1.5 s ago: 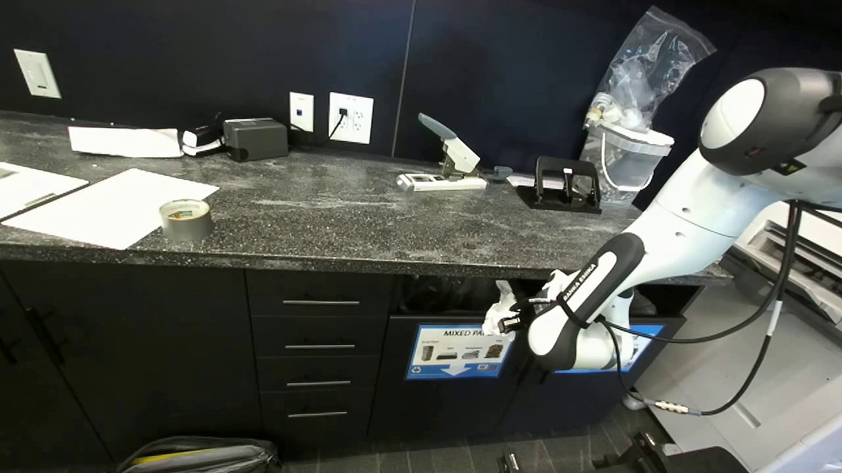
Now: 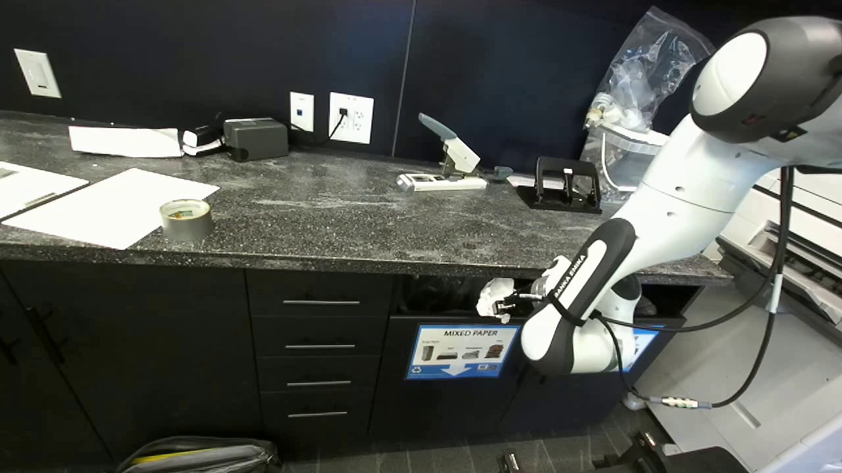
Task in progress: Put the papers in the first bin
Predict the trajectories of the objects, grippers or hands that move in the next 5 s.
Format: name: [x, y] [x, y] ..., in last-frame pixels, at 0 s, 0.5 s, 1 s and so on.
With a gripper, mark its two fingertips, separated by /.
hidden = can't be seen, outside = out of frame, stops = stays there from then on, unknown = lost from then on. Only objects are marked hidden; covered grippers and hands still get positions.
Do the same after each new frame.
crumpled white paper: [496, 300] [491, 296] [486, 293] [483, 290] [479, 290] hidden hidden hidden hidden hidden hidden
gripper: [500, 310]/[497, 310] [495, 309]/[492, 310] [486, 298]/[484, 298] [483, 300]/[480, 300] [481, 298]/[478, 298] [488, 301]/[470, 298] [497, 301]/[470, 298] [507, 303]/[475, 300] [540, 293]/[503, 294] [585, 275]/[550, 283] [618, 249]/[591, 264]

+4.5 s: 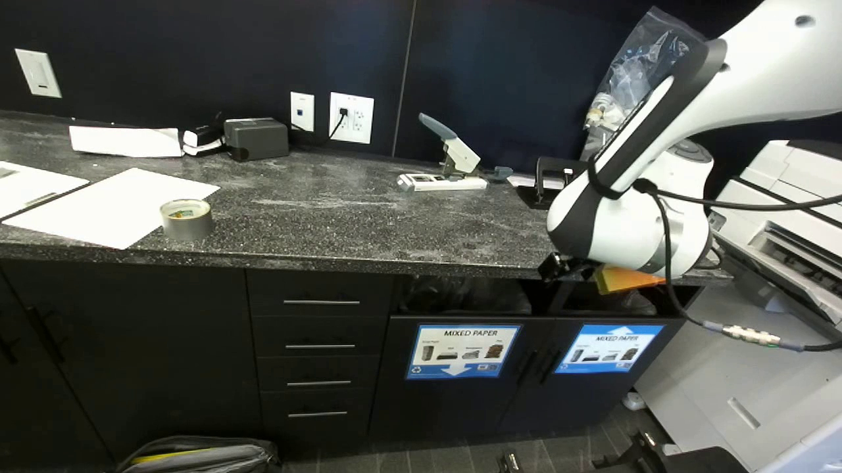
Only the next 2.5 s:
gripper: [582, 276]/[546, 283] [617, 253]/[590, 267] [625, 176]/[594, 188] [645, 124]/[605, 134] [681, 152]/[631, 159] [685, 155]/[633, 161]

